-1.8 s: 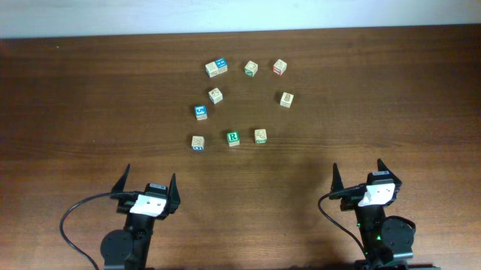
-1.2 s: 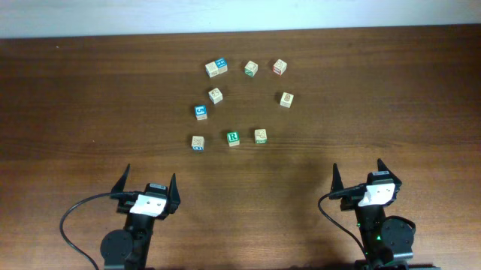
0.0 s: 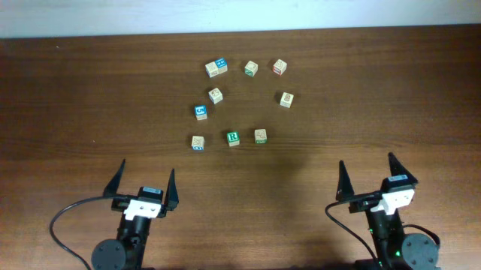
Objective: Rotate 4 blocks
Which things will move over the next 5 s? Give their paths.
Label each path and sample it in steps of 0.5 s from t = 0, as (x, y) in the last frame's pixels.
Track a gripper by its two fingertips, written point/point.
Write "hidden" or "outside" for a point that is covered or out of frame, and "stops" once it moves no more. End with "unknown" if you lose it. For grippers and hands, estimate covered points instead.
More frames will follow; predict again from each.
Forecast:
green R block: (233, 139) (233, 139) (233, 139) (233, 139) (233, 139) (233, 139) (233, 139) (234, 139) (244, 152) (262, 172) (265, 176)
wooden block with green side: (260, 136) (260, 136) (260, 136) (268, 142) (275, 148) (283, 154) (283, 165) (283, 175) (283, 179) stops
robot's left gripper: (127, 160)/(171, 169) (112, 116)/(164, 132) (150, 70)/(187, 89) (133, 102)/(172, 99) (126, 106)/(166, 101) stops
robot's right gripper: (341, 161)/(385, 153) (350, 141)/(401, 128) (296, 94)/(328, 82) (258, 99)/(285, 97) (254, 134)/(266, 134) (278, 151)/(286, 150) (276, 177)/(289, 176) (226, 122)/(245, 119) (236, 136)/(243, 134) (260, 175)/(269, 174) (270, 100)/(285, 102)

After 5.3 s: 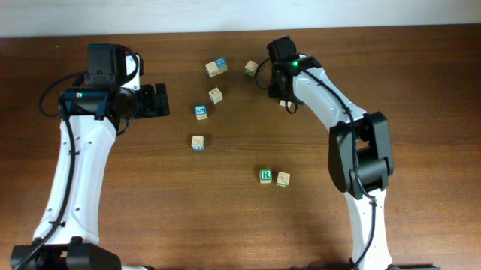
wooden block with blue side: (198, 143) (198, 143) (198, 143) (198, 143) (198, 143) (207, 146) (245, 164) (250, 175) (250, 175) (244, 174) (234, 174)
green R block: (265, 176) (265, 176) (265, 176) (265, 176) (265, 176) (265, 176) (265, 176) (265, 176) (265, 176) (257, 175) (245, 174)
wooden block with green side: (283, 179) (283, 179) (283, 179) (279, 178) (279, 178) (279, 178) (279, 178) (279, 178) (278, 178) (268, 176) (257, 173)
wooden block with yellow side: (286, 100) (290, 96) (319, 136) (296, 181) (296, 181) (296, 181) (296, 181) (296, 181) (293, 181) (280, 176) (268, 172)
robot's right gripper: (279, 91)/(296, 94) (286, 93)/(294, 94) (316, 132)/(329, 132) (288, 178)/(304, 182) (201, 119)/(220, 117) (191, 136)/(206, 135) (241, 164)/(251, 162) (247, 131)/(264, 130) (308, 186)/(322, 188) (285, 175)/(296, 178) (277, 164)/(288, 166)

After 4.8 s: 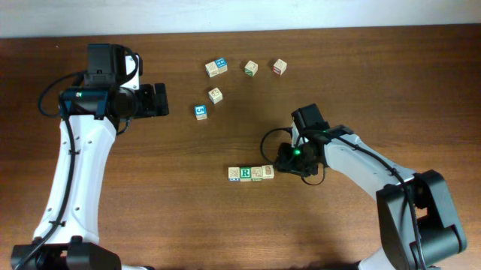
robot's left gripper: (125, 105)/(165, 100) (125, 105)/(164, 100) (125, 105)/(165, 100) (125, 105)/(165, 100) (125, 105)/(165, 100) (125, 105)/(165, 100) (125, 105)/(165, 100) (125, 105)/(165, 100) (145, 106)/(176, 102) (211, 142)/(211, 142) (223, 165)/(223, 165)
robot's right gripper: (275, 167)/(287, 169) (271, 150)/(271, 150) (265, 160)/(266, 160) (265, 163)/(265, 163) (249, 146)/(249, 146) (232, 156)/(233, 156) (233, 163)/(233, 163) (234, 164)/(234, 164) (321, 121)/(328, 121) (300, 156)/(301, 156) (280, 167)/(280, 167)

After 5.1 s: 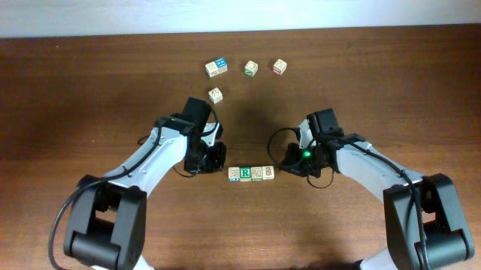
wooden block with blue side: (234, 174) (236, 174) (238, 174) (240, 174) (240, 174) (240, 173) (237, 173) (231, 172) (223, 171) (229, 173) (231, 174)
green R block: (245, 174) (247, 174) (250, 175) (252, 175) (251, 174) (251, 174) (248, 173) (241, 172) (230, 169) stops
wooden block with green side: (257, 173) (259, 174) (261, 175) (263, 175) (263, 175) (262, 175) (260, 173) (252, 171) (238, 167) (234, 167) (232, 167)
wooden block with yellow side: (268, 172) (271, 173) (273, 174) (275, 175) (274, 175) (274, 175) (272, 173) (263, 171) (248, 164) (238, 163) (232, 162)
robot's left gripper: (223, 168)/(223, 168) (227, 173)/(227, 173) (234, 176)/(234, 176) (234, 172)/(234, 172) (235, 174)/(235, 174) (235, 173)/(235, 173) (233, 173)/(233, 173) (226, 172)/(226, 172) (217, 172)/(217, 172) (227, 173)/(227, 173) (210, 161)/(210, 161)
robot's right gripper: (281, 167)/(281, 167) (281, 167)/(281, 167) (282, 173)/(282, 173) (287, 170)/(287, 170) (286, 174)/(286, 174) (282, 177)/(283, 177) (279, 173)/(279, 173) (270, 172)/(270, 172) (251, 163)/(251, 163) (239, 162)/(239, 162) (230, 161)/(230, 161)

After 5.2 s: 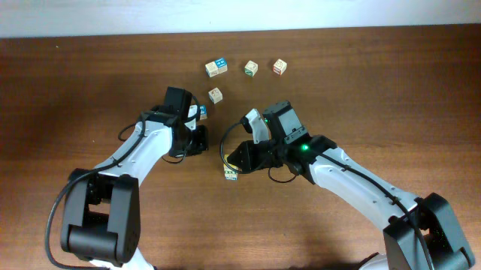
robot's left gripper: (204, 148)/(204, 148) (203, 148)/(203, 148) (199, 145)/(199, 145) (115, 84)/(160, 82) (115, 84)/(160, 82) (116, 84)/(160, 82) (116, 84)/(160, 82) (109, 104)/(155, 101) (110, 146)/(156, 146) (115, 167)/(159, 166) (126, 168)/(168, 173)
robot's right gripper: (230, 161)/(230, 161) (230, 160)/(230, 160) (233, 148)/(234, 147) (353, 117)/(393, 119) (357, 136)/(398, 140) (347, 159)/(384, 160) stops

